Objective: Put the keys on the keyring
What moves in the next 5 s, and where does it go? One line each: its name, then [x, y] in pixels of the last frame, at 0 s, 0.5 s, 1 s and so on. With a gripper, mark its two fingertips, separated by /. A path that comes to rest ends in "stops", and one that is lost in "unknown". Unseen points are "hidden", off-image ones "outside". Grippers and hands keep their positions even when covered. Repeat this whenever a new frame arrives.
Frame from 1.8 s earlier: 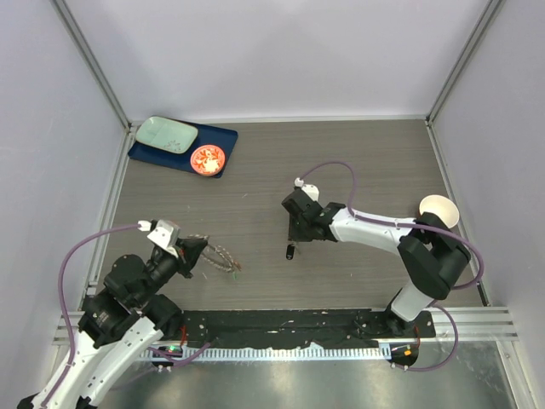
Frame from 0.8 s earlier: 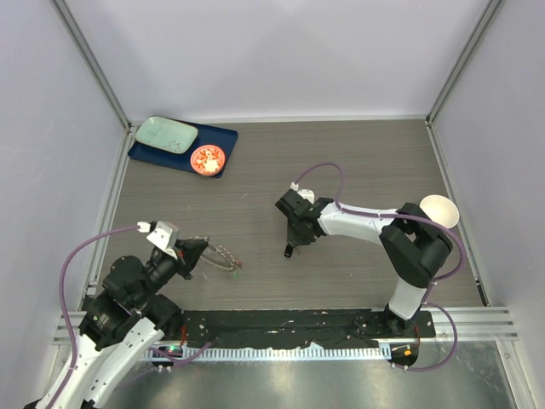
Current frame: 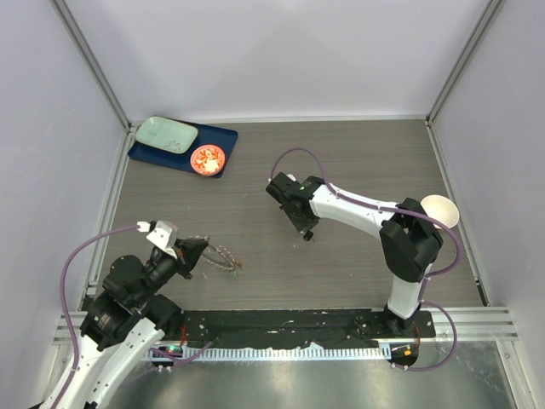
key with black tag: [307, 234] [314, 241] [313, 245] [301, 244] [293, 241] [291, 240] [290, 240] [290, 240] hidden hidden hidden
robot's right gripper: [309, 228]/[309, 228] [331, 230]/[331, 230] [306, 241]/[306, 241] [290, 244]/[290, 244] [282, 243]/[282, 242] [276, 239]/[278, 231] [285, 226]/[295, 214] [291, 235]/[299, 230] [283, 246]/[290, 238] [280, 245]/[284, 238] [281, 243]/[283, 239]

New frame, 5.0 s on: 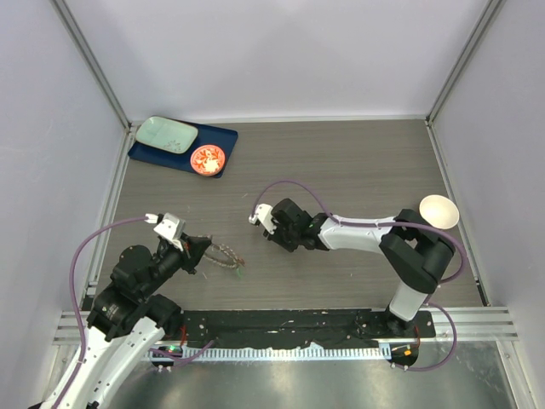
large metal keyring with tagged keys: [218, 252] [218, 253] [218, 253] [218, 253] [223, 254] [235, 260] [248, 264] [245, 257] [232, 252] [229, 251] [228, 247]
key with black tag: hidden hidden hidden [290, 240] [291, 240] [285, 244] [278, 248] [287, 249] [310, 247] [308, 246] [304, 245]
robot's left gripper: [210, 239]/[210, 239] [210, 239]/[210, 239] [210, 239]/[210, 239] [210, 239]/[210, 239] [213, 240]/[213, 240] [230, 245]/[230, 245] [242, 249]/[242, 249] [244, 245]/[245, 245] [225, 235]/[225, 235] stops
robot's right gripper: [281, 244]/[283, 239] [280, 240]/[282, 236] [281, 235]/[283, 230] [281, 231]/[281, 231] [286, 230]/[286, 230] [284, 240]/[284, 240] [278, 247]/[278, 247] [285, 244]/[285, 244] [311, 246]/[311, 246] [302, 244]/[302, 244] [295, 246]/[296, 239]

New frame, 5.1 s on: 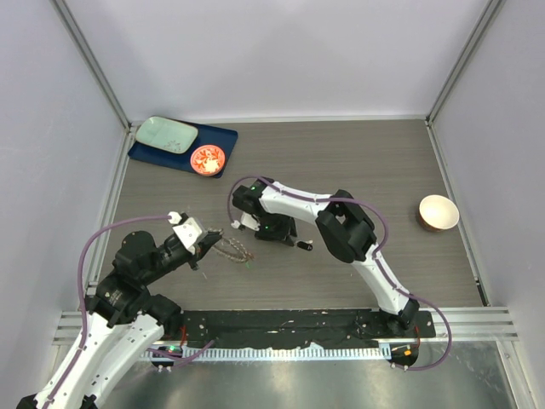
large metal keyring with tagged keys: [228, 246] [228, 250] [225, 249] [226, 249] [226, 248] [227, 248] [227, 247] [227, 248] [238, 255] stops
robot's left gripper: [221, 234]/[221, 234] [221, 234]/[221, 234] [220, 234]/[221, 234] [220, 233]/[220, 234] [221, 233]/[221, 234] [221, 233]/[221, 234] [221, 233]/[221, 233] [221, 233]/[221, 233] [232, 240]/[232, 240] [237, 243]/[237, 243] [231, 240]/[231, 240]
robot's right gripper: [292, 246]/[295, 237] [292, 238]/[298, 227] [299, 247]/[306, 239] [295, 238]/[301, 232] [297, 244]/[302, 239] [296, 244]/[299, 240] [294, 241]/[297, 238] [293, 236]/[293, 236] [294, 230]/[294, 230] [295, 239]/[299, 234] [299, 228]/[302, 222]

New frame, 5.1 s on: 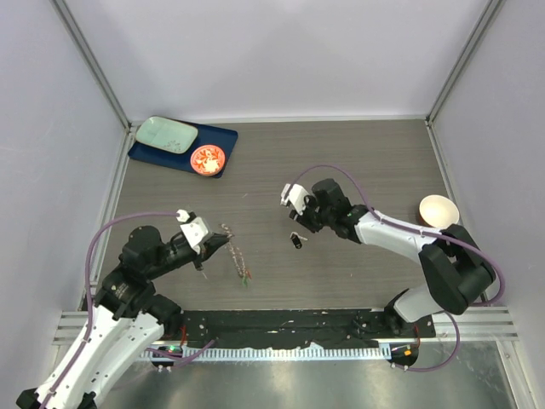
large metal keyring with tagged keys: [236, 251] [231, 249] [228, 246] [228, 246] [228, 247] [229, 248] [230, 248] [229, 247] [230, 248] [234, 252] [245, 260]
key with black tag: [297, 240] [297, 241] [296, 241] [295, 240] [295, 239] [295, 240] [295, 240] [296, 240] [297, 240] [294, 240] [281, 239]
robot's left gripper: [228, 237]/[228, 237] [223, 233]/[223, 234] [222, 233]/[223, 233] [223, 233]/[223, 233] [223, 233]/[223, 233] [223, 233]/[223, 233] [223, 233]/[223, 233] [223, 233]/[223, 233] [223, 233]/[223, 233] [225, 234]/[225, 234] [241, 248]/[241, 248]
robot's right gripper: [300, 222]/[303, 213] [299, 241]/[299, 230] [295, 241]/[294, 231] [293, 241]/[292, 232] [291, 236]/[291, 236] [290, 237]/[290, 237] [289, 236]/[289, 230] [290, 235]/[290, 230] [290, 236]/[291, 234] [292, 234]/[292, 234] [279, 234]/[279, 234]

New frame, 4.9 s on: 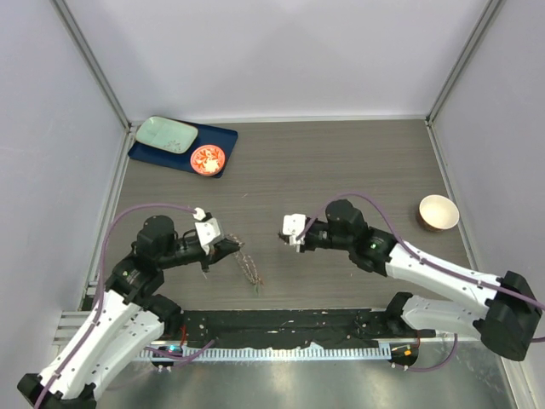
large metal keyring with tagged keys: [244, 260] [255, 263] [263, 261] [264, 262] stops
key with black tag: [282, 238] [275, 253] [273, 254] [272, 256] stops
robot's left gripper: [239, 246]/[239, 246] [253, 252]/[253, 252] [261, 247]/[261, 247] [262, 250]/[262, 250] stops
robot's right gripper: [280, 232]/[280, 232] [277, 247]/[277, 247] [273, 251]/[273, 251] stops

